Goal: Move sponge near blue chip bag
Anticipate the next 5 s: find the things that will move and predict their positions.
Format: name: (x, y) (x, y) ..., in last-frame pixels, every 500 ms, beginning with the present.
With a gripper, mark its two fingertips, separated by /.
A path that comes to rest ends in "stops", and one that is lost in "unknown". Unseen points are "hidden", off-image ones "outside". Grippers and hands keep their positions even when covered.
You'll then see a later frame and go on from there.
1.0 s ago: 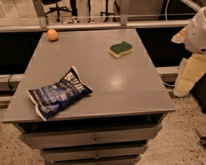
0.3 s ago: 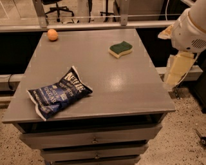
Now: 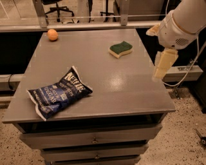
robot gripper: (147, 33)/(156, 80) (137, 29)/(147, 73) (135, 28)/(146, 72) (131, 24)/(142, 65) (127, 19)/(138, 58) (123, 21)/(136, 55) (119, 24)/(136, 54) (115, 28)/(135, 55) (111, 30)/(133, 56) (111, 37)/(128, 56) (111, 44)/(122, 56)

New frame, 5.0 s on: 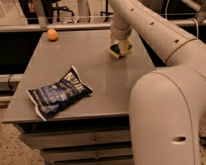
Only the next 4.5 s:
green and yellow sponge: (121, 50) (123, 47) (125, 44) (117, 52) (105, 59) (97, 64) (93, 67) (91, 70) (91, 74) (91, 74)
robot gripper: (111, 44)/(122, 56) (114, 40)/(124, 53) (116, 37)/(126, 50) (109, 43)/(119, 58) (98, 49)/(108, 65) (89, 54)/(100, 70) (86, 57)/(96, 73) (83, 56)/(96, 76) (79, 45)/(103, 82) (97, 36)/(116, 73)

